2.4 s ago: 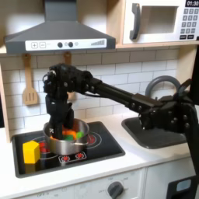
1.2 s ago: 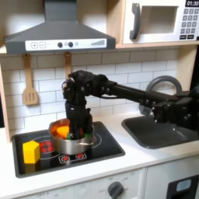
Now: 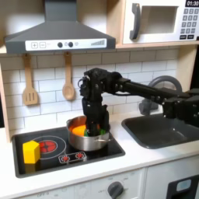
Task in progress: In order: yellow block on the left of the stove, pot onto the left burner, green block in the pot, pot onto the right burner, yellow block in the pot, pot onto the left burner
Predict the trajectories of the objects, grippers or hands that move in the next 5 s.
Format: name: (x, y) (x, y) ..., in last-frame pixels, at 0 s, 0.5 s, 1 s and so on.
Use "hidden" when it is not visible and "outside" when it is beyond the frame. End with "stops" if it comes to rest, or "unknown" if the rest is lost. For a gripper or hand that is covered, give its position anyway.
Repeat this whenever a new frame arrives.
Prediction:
steel pot: (89, 133) (95, 133) stops
dark green block: (90, 134) (98, 133) stops
gripper: (99, 131) (106, 129) (105, 128) (106, 121) (104, 120) (96, 122) (84, 126) (72, 130) (59, 131) (44, 136) (37, 142)

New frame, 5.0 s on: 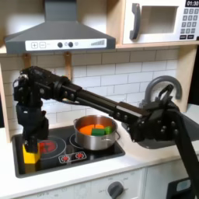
gripper: (37, 142) (31, 147) (30, 146) (31, 147) (35, 146) (39, 142) (36, 141) (33, 143) (32, 146) (31, 147) (31, 149)

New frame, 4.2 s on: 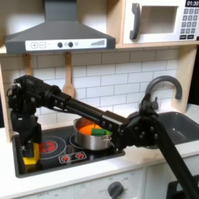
yellow block: (31, 153) (30, 153) (29, 154) (28, 155) (28, 155) (31, 150) (33, 146) (36, 141) (40, 134) (49, 124) (63, 122)
gripper: (32, 147) (30, 148) (30, 152) (30, 153) (30, 152) (32, 148) (35, 144) (37, 139) (39, 132) (47, 123) (65, 119)

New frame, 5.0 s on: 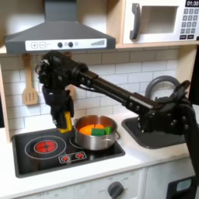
yellow block: (63, 122) (73, 121) (82, 120) (88, 121) (90, 124) (93, 126) (94, 128) (95, 128) (95, 128) stops
gripper: (65, 119) (73, 119) (84, 119) (91, 119) (98, 123) (98, 125) (96, 126) (96, 128) (97, 129) (97, 130) (96, 123)

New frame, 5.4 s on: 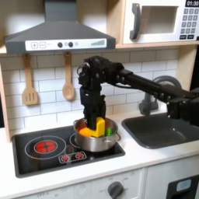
yellow block: (96, 127) (95, 125) (91, 125) (84, 128) (87, 135) (87, 136) (87, 136) (87, 136) (87, 136) (86, 137) (83, 138)
gripper: (95, 122) (95, 119) (89, 121) (80, 123) (80, 124) (82, 122) (89, 121) (92, 126) (92, 128) (90, 129) (84, 129)

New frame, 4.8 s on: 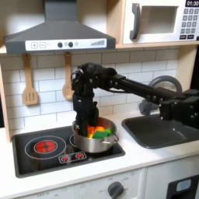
steel pot: (95, 135) (89, 137) (83, 137) (76, 137) (70, 138) (66, 138) (63, 140) (62, 141) stops
yellow block: (86, 137) (79, 139) (74, 138) (67, 138) (62, 139) (59, 140) (56, 142) stops
dark green block: (100, 135) (94, 137) (89, 136) (83, 135) (79, 136) (76, 136) (73, 138) (72, 139) stops
gripper: (87, 129) (81, 130) (76, 131) (71, 134) (66, 136) (64, 137) (59, 139) (58, 139) (59, 133) (61, 127) (80, 118)

